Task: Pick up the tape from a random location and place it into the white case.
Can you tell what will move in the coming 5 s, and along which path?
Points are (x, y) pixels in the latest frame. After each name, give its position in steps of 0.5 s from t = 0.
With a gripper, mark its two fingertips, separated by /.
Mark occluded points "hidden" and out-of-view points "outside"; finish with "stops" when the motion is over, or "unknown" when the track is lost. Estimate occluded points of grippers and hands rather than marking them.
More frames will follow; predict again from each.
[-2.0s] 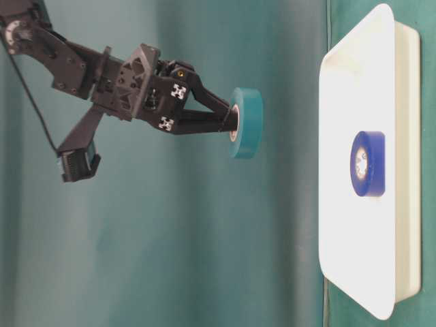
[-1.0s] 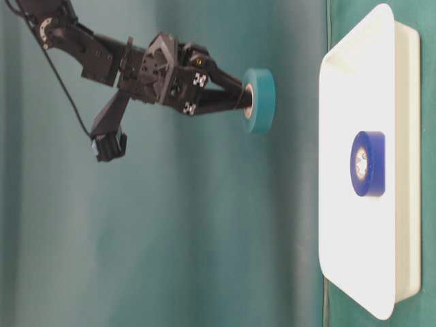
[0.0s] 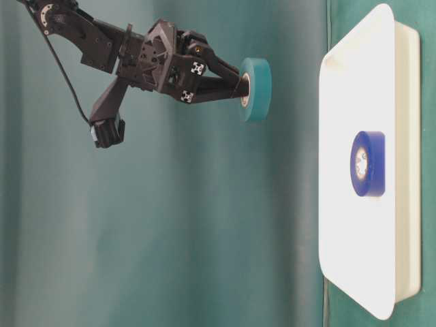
teal tape roll: (255, 89) (255, 89) (299, 91) (346, 89) (361, 89) (362, 89) (366, 89) (369, 89) stops
right gripper: (259, 89)/(256, 87) (259, 89)/(256, 87) (303, 91)/(300, 88) (351, 89)/(348, 86) (366, 89)/(364, 87) (367, 89)/(364, 86) (336, 90)/(333, 89) (304, 91)/(300, 92) (283, 95)/(279, 98) (277, 94)/(260, 101) (235, 32)/(220, 49)

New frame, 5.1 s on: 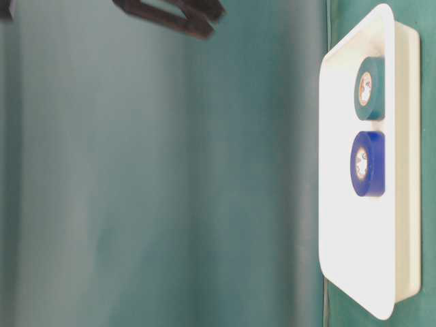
left gripper: outside outside outside outside outside outside (200, 258)/(238, 326) (224, 258)/(262, 326) (256, 257)/(293, 326) (288, 256)/(324, 326) (295, 256)/(330, 326)

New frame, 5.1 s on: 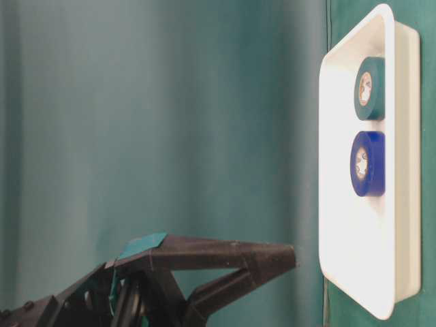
black tape roll: hidden hidden hidden hidden hidden hidden hidden (420, 300) (302, 307) (178, 315) (137, 302)
left gripper: (295, 256)/(330, 326) (315, 252)/(363, 326) (435, 262)/(435, 326) outside outside outside outside (433, 272)/(435, 310) (318, 284)/(326, 317) (197, 295)/(209, 324) (154, 286)/(167, 308)

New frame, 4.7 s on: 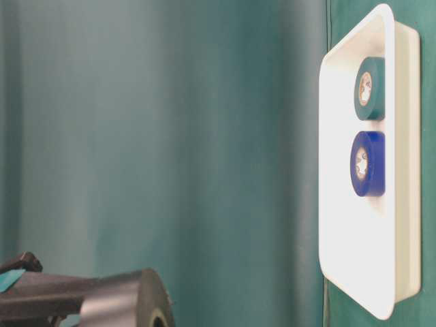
black tape roll: (129, 317) (141, 292) (153, 266) (165, 245) (178, 244) (189, 243) (189, 243) (193, 244) (212, 246) (231, 248) (276, 245)
left gripper: (150, 300)/(163, 326) (157, 277)/(170, 296) (164, 254)/(176, 265) (173, 237)/(182, 240) (184, 242)/(191, 244) (193, 245)/(198, 247) (193, 245)/(198, 247) (197, 246)/(202, 247) (216, 248)/(221, 249) (235, 250)/(240, 252) (279, 247)/(283, 249)

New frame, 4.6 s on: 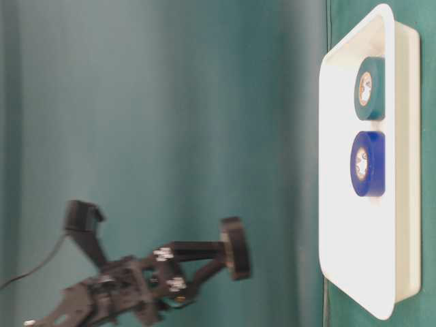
black tape roll: (236, 249) (288, 244) (340, 240) (366, 240) (371, 241) stops
left gripper: (239, 251)/(244, 252) (290, 246)/(295, 248) (342, 242)/(346, 243) (367, 241)/(371, 243) (368, 238)/(372, 241) (324, 231)/(328, 232) (291, 228)/(296, 231) (265, 226)/(269, 231) (272, 220)/(276, 226) (257, 233)/(263, 239) (189, 282)/(196, 287)

